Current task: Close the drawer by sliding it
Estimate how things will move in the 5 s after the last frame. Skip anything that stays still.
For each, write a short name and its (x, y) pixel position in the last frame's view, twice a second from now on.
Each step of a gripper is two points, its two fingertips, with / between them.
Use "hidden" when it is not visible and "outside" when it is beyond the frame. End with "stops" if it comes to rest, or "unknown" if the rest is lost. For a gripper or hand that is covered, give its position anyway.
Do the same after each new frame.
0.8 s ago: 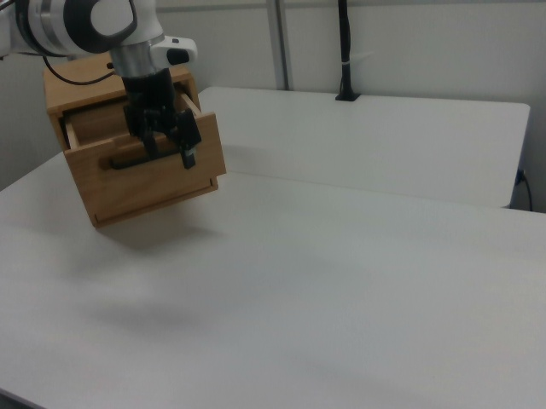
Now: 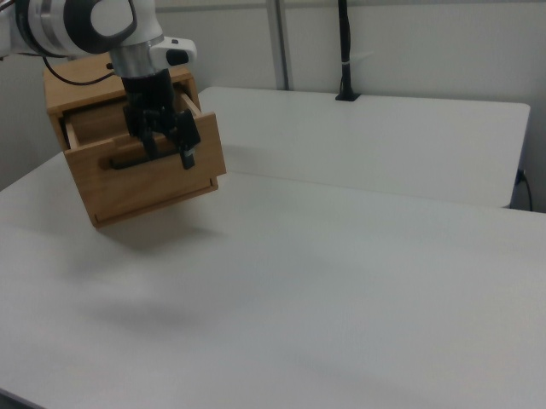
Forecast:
wooden drawer with black handle: (142, 150) (142, 150) (142, 150) (142, 150) (141, 149) (140, 148) (140, 146) (138, 141) (134, 133) (130, 125) (130, 124)
gripper: (190, 167)/(157, 160) (189, 168)/(157, 160) (189, 168)/(157, 160) (189, 169)/(158, 160) (185, 175)/(167, 172) (183, 188)/(181, 188) (168, 184)/(167, 184) (163, 168)/(162, 168) (140, 152)/(140, 152) (130, 133)/(129, 133) (130, 133)/(129, 133)

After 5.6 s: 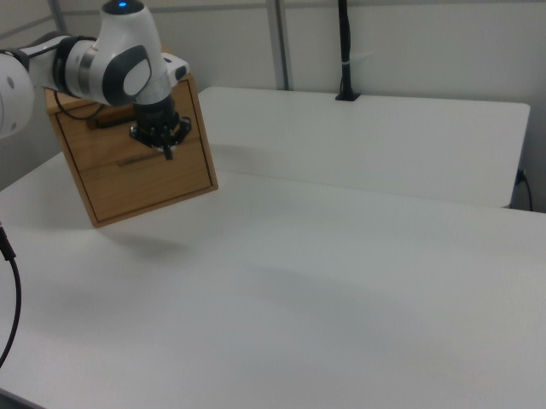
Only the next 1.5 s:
gripper: (170, 157)/(169, 157) (178, 176)/(177, 176) (187, 161)/(176, 159) (206, 158)/(174, 150)

